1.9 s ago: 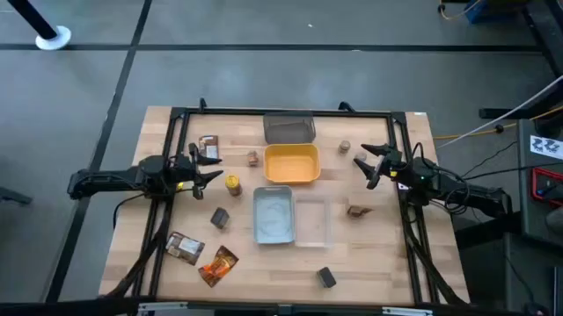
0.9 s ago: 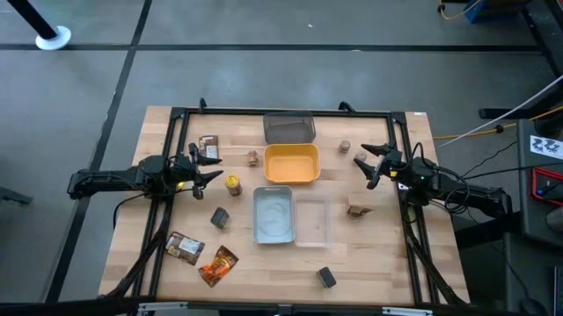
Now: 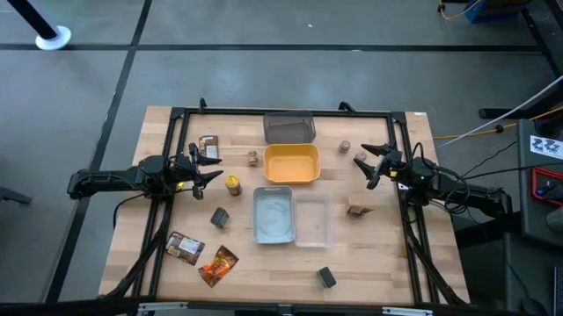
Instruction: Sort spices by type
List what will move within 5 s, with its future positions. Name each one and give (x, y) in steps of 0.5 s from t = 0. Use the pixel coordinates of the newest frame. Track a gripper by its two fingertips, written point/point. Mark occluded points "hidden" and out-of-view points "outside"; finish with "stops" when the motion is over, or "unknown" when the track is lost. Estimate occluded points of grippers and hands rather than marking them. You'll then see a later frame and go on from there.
robot's right gripper: (354, 159)/(361, 146) (351, 169)/(355, 154) (356, 154)/(363, 142) (351, 140)/(363, 132) (343, 133)/(356, 126) (340, 139)/(353, 134) (338, 149)/(350, 143) (340, 150)/(350, 146) (337, 143)/(344, 139) (324, 113)/(332, 109) (304, 121)/(311, 116)

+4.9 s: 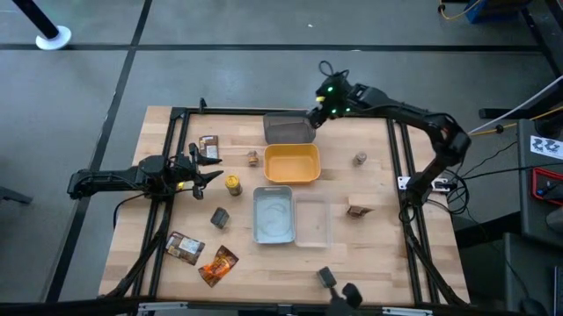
robot's right gripper: (309, 117)/(316, 112) (296, 130)/(302, 125) (296, 134)/(302, 128) (295, 134)/(301, 128) (295, 134)/(301, 128) (295, 134)/(301, 128) (294, 133)/(300, 127) (293, 134)/(302, 125) (290, 127)/(300, 117) (300, 118)/(311, 107) (324, 137)/(335, 125)

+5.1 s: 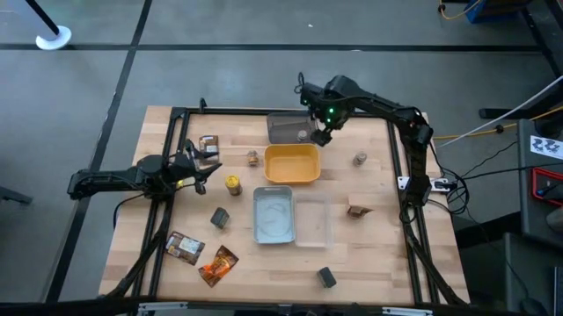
robot's right gripper: (326, 141)/(337, 129) (344, 156)/(353, 144) (360, 162)/(368, 151) (362, 161)/(369, 151) (358, 163)/(365, 154) (360, 164)/(365, 157) (354, 148)/(360, 141) (319, 117)/(326, 110) (306, 125)/(312, 119) (305, 130)/(311, 124) (303, 129)/(310, 123)

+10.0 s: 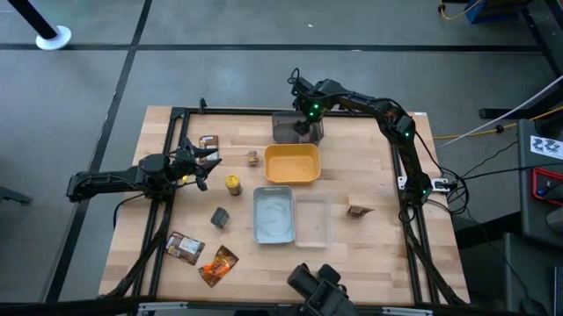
robot's left gripper: (218, 150)/(222, 159) (218, 150)/(222, 159) (218, 150)/(222, 159) (218, 150)/(222, 159) (217, 148)/(220, 155) (218, 138)/(222, 143) (235, 140)/(241, 142) (242, 149)/(248, 148) (248, 153)/(254, 152) stops
robot's right gripper: (302, 131)/(313, 119) (292, 123)/(304, 113) (293, 117)/(305, 106) (300, 118)/(311, 107) (309, 121)/(319, 109) (311, 109)/(322, 95) (316, 110)/(326, 95) (316, 118)/(323, 102) stops

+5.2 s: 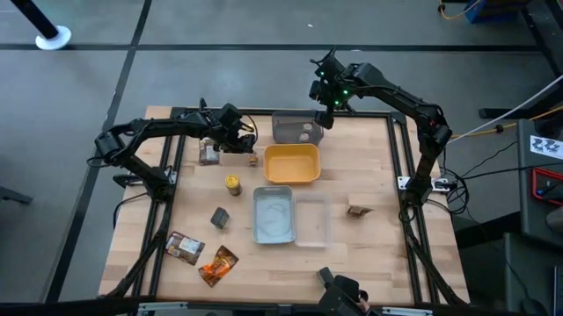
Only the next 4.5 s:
small jar of reddish spice: (252, 159) (252, 159) (252, 159) (252, 154) (252, 149) (252, 144) (261, 139) (267, 148) (271, 161) (275, 171)
robot's left gripper: (244, 152)/(253, 152) (242, 150)/(253, 150) (247, 157)/(258, 155) (250, 162)/(260, 161) (252, 159)/(258, 158) (252, 143)/(257, 145) (265, 136)/(266, 139) (270, 148)/(269, 154) (275, 162)/(272, 169) (279, 172)/(275, 181)
robot's right gripper: (315, 121)/(321, 104) (315, 121)/(321, 104) (315, 121)/(321, 104) (316, 122)/(322, 105) (316, 121)/(322, 105) (316, 122)/(319, 105) (300, 128)/(294, 109) (288, 151)/(276, 131) (286, 174)/(271, 155) (283, 185)/(269, 165)

